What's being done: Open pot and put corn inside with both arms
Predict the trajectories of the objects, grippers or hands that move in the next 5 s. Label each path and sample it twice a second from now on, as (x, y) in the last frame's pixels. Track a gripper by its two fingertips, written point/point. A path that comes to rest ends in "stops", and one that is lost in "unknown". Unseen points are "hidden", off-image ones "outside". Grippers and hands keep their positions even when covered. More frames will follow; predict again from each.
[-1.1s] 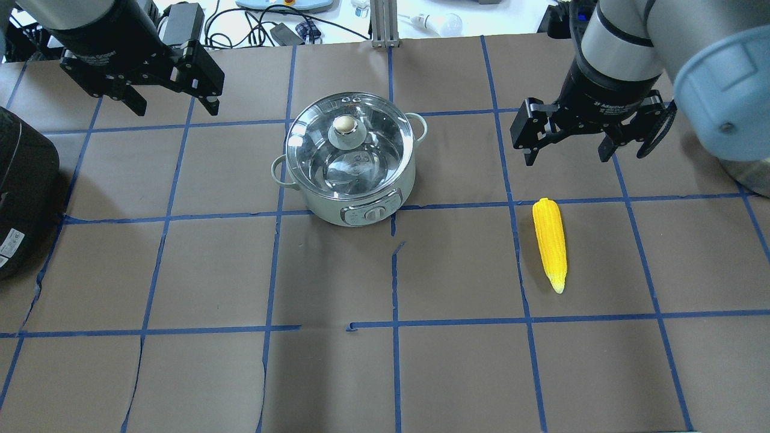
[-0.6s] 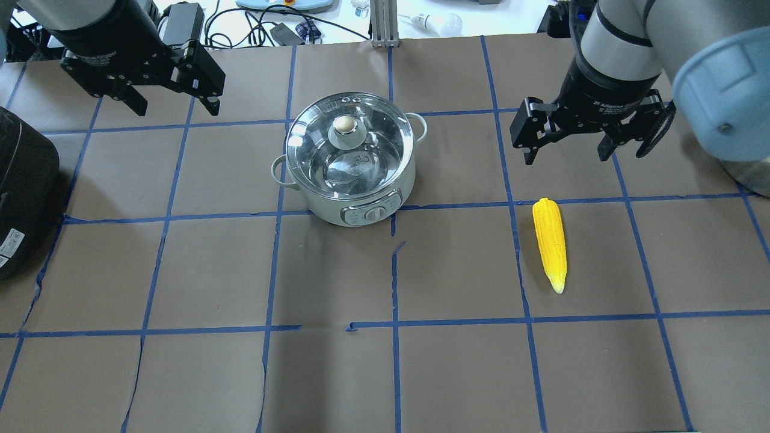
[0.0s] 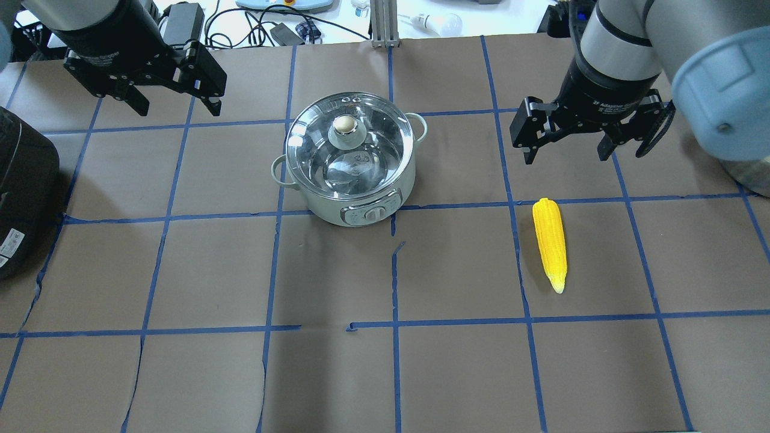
robot's left gripper: (150, 110)/(217, 110) (150, 114)/(217, 112) (149, 121)/(216, 118) (146, 118)/(215, 117) (159, 116)/(227, 116) (205, 84)/(265, 77) (289, 97)/(340, 87) (318, 115)/(364, 105) (324, 131)/(368, 122) (325, 130)/(368, 122) (332, 130)/(361, 125)
robot's right gripper: (530, 158)/(597, 155) (530, 158)/(597, 155) (530, 158)/(597, 155) (530, 158)/(598, 155) (532, 157)/(600, 154) (549, 151)/(617, 150) (559, 149)/(625, 151) (547, 175)/(603, 176) (537, 212)/(585, 211) (535, 226)/(580, 225) (531, 233)/(575, 233)

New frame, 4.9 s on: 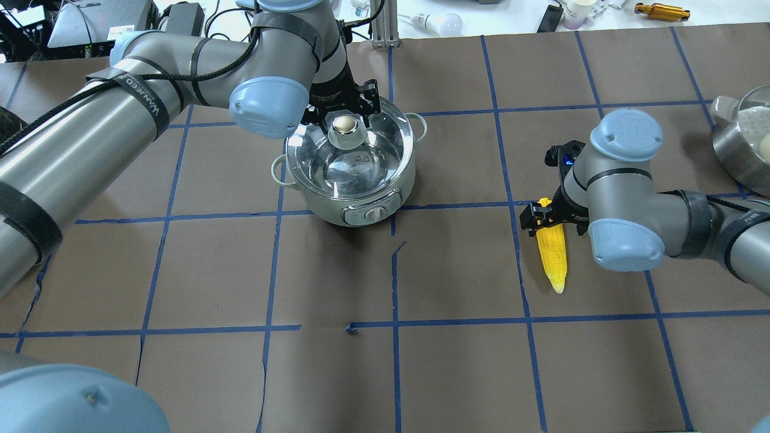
glass pot lid: (350, 146) (349, 140) (308, 119) (215, 121) (171, 159) (163, 175) (163, 187) (162, 198) (160, 202) (160, 207) (162, 208)
yellow corn cob: (550, 244) (552, 243) (556, 217) (503, 148) (410, 121) (382, 127) (370, 140) (358, 153) stops
robot's left gripper: (328, 129)/(364, 124) (333, 125)/(358, 121) (291, 97)/(318, 93) (198, 100)/(225, 96) (147, 141)/(171, 138) (146, 177)/(169, 174) (147, 184)/(169, 182) (147, 186)/(168, 184) (145, 188)/(166, 186) (143, 193)/(165, 191) (130, 191)/(167, 187)
robot's right gripper: (532, 232)/(576, 231) (536, 233)/(568, 233) (548, 207)/(565, 207) (501, 133)/(519, 134) (405, 98)/(422, 99) (355, 116)/(372, 116) (343, 133)/(362, 132) (330, 131)/(373, 129) (351, 110)/(399, 109) (467, 96)/(522, 97) (529, 127)/(588, 128)

